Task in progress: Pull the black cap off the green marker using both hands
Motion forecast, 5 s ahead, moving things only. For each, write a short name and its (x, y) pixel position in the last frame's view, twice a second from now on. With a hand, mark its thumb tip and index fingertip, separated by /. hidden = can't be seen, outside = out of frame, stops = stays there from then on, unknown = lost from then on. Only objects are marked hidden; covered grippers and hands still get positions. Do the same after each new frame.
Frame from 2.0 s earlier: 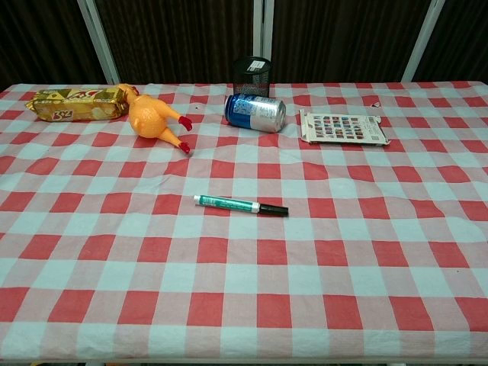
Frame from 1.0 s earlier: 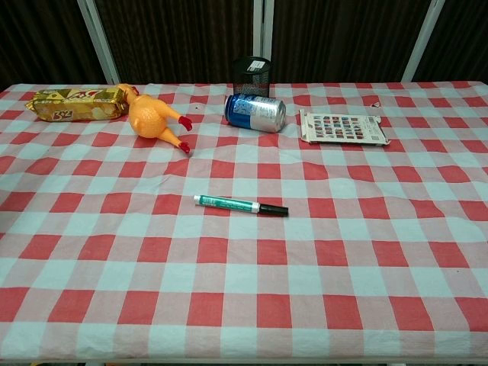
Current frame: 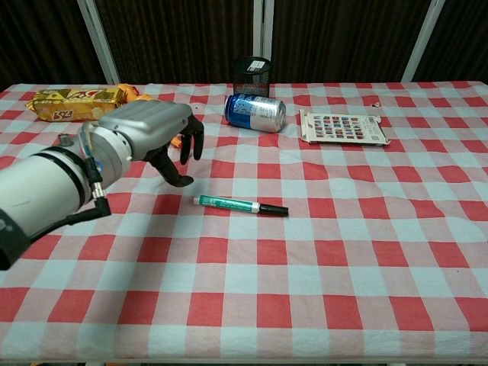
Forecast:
green marker: (232, 204) (232, 204) (232, 204) (230, 199) (231, 197) (250, 179) (284, 162) (293, 149) (286, 143) stops
black marker cap: (274, 210) (274, 210) (274, 210) (272, 197) (273, 194) (294, 173) (332, 154) (342, 141) (336, 135) stops
left robot hand: (191, 180)/(197, 157) (204, 199)/(211, 179) (206, 206)/(213, 188) (204, 207)/(209, 193) (205, 207)/(209, 192) (224, 192)/(225, 176) (257, 175)/(257, 159) (265, 163)/(265, 146) (258, 157)/(258, 139) stops
right robot hand: outside outside outside outside outside outside (416, 89)/(386, 47) (385, 108)/(360, 77) (364, 130)/(344, 108) (355, 137)/(335, 117) (343, 144)/(323, 124)

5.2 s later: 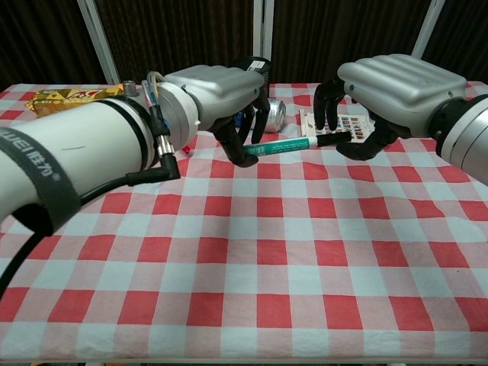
green marker: (283, 146) (285, 146) (288, 145) (289, 145) (282, 142) (251, 152) (227, 163) (224, 164) (224, 166) (226, 176) (226, 190)
black marker cap: (334, 138) (336, 138) (339, 139) (340, 138) (344, 133) (361, 140) (364, 157) (342, 176) (330, 185) stops
left robot hand: (255, 159)/(255, 143) (257, 159)/(256, 143) (259, 158)/(258, 141) (258, 159)/(257, 142) (251, 158)/(249, 141) (222, 166)/(221, 150) (198, 176)/(199, 160) (196, 177)/(197, 161) (196, 178)/(197, 163) (198, 185)/(201, 170) (197, 189)/(206, 168)
right robot hand: (339, 147)/(319, 127) (337, 150)/(318, 130) (335, 151)/(318, 133) (333, 149)/(319, 133) (337, 145)/(324, 129) (354, 150)/(342, 135) (357, 167)/(347, 151) (350, 182)/(333, 158) (382, 157)/(359, 112) (430, 125)/(411, 61) (449, 136)/(435, 70)

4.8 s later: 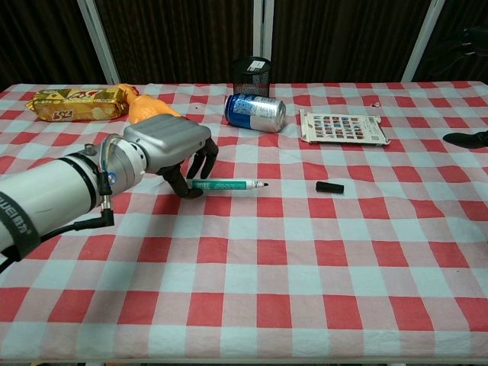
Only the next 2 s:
green marker: (226, 184) (225, 195) stops
left robot hand: (200, 192)/(203, 178) (175, 168)/(189, 139) (98, 101)/(104, 59) outside outside
right robot hand: (445, 137)/(429, 70) (459, 135)/(447, 70) (486, 133)/(477, 69) outside outside

